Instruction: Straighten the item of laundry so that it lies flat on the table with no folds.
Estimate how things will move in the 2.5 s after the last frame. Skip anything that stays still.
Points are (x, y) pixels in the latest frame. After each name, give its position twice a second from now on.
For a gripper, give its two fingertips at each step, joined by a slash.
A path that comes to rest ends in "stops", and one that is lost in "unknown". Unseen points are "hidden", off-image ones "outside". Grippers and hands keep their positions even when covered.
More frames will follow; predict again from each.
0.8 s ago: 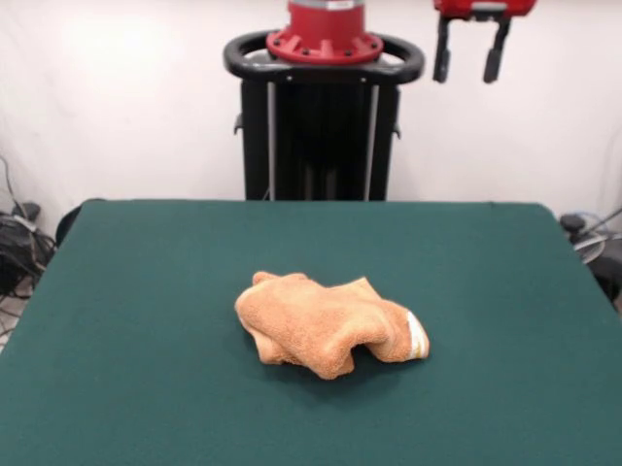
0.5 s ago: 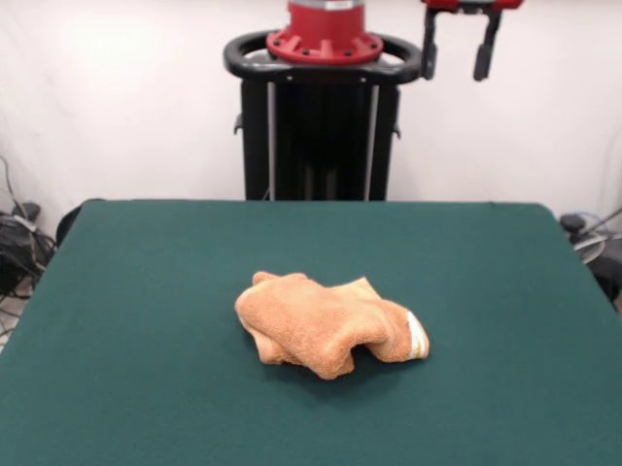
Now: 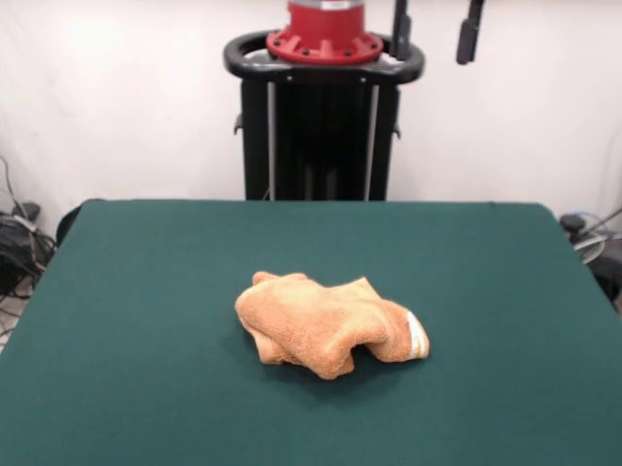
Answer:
gripper: (459, 58)/(414, 57) (429, 64)/(367, 57) (438, 164)/(359, 157) (432, 322)/(366, 323) (428, 320)/(369, 322) (452, 255)/(391, 258)

